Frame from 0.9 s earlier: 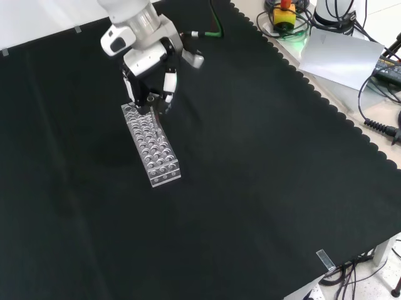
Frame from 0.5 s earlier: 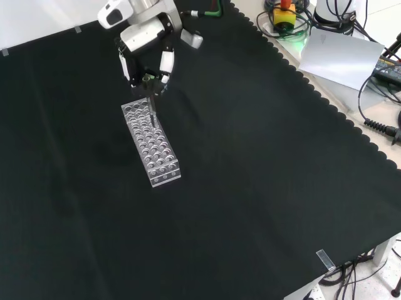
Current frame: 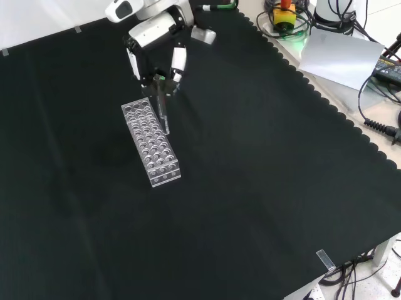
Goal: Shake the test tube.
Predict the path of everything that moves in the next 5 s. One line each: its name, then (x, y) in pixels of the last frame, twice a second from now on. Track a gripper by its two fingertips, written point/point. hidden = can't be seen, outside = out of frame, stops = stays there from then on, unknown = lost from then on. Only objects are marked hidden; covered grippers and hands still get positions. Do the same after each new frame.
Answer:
clear glass test tube: (162, 105) (165, 99) (157, 78) (136, 39) (131, 29) (137, 44) (155, 73) (173, 94) (153, 74) (145, 62) (143, 59)
black and white robot gripper: (154, 94)/(166, 91) (158, 86)/(170, 84) (150, 66)/(162, 64) (129, 28)/(141, 26) (124, 17)/(136, 16) (130, 32)/(142, 31) (148, 60)/(160, 59) (166, 80)/(179, 79) (146, 62)/(158, 61) (139, 52)/(150, 51) (136, 49)/(148, 48)

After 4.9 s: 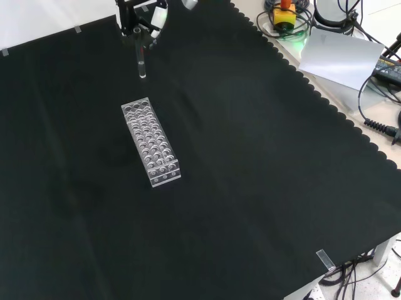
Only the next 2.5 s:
clear glass test tube: (140, 53) (155, 82) (172, 102) (157, 83) (148, 67) (140, 54)
black and white robot gripper: (133, 44)/(145, 43) (148, 71)/(160, 70) (164, 89)/(177, 88) (150, 73)/(162, 71) (140, 58)/(153, 56) (133, 46)/(145, 44)

